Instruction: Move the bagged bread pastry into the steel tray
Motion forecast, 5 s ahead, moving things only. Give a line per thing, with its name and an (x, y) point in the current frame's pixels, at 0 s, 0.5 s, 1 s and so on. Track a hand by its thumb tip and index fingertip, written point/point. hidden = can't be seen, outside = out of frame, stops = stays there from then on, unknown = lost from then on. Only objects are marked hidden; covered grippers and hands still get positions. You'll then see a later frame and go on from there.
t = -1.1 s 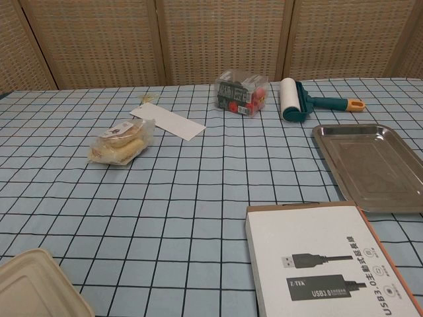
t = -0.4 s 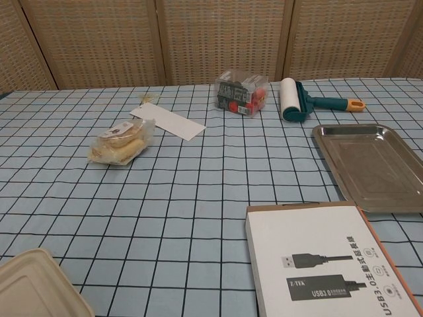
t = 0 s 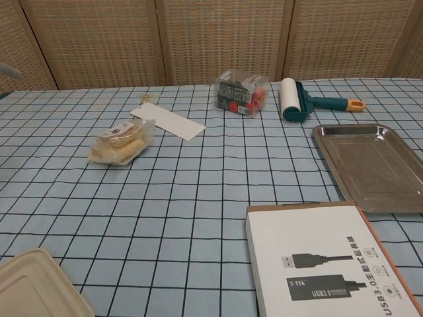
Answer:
bagged bread pastry: (122, 142) (122, 142) (127, 140) (141, 127) (185, 107) (244, 120) (254, 151) (254, 151) (254, 151) (254, 151) (252, 156)
left robot hand: (0, 129)/(20, 76) (67, 145)/(96, 99) (99, 154)/(125, 116) (118, 142)/(141, 109) (158, 125)/(183, 86) (210, 119)/(238, 71) (148, 122)/(178, 56) (50, 122)/(81, 45) outside outside outside
right robot hand: outside outside outside outside outside outside outside outside (366, 141)/(338, 64) (280, 179)/(251, 119) (264, 179)/(249, 133)

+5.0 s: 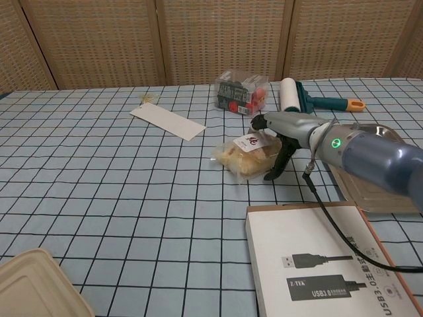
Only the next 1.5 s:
bagged bread pastry: (252, 156) (288, 121) (373, 133) (371, 157)
right robot hand: (264, 179)/(249, 133) (290, 137)/(283, 99) (379, 150)/(375, 112) (392, 141)/(379, 78)

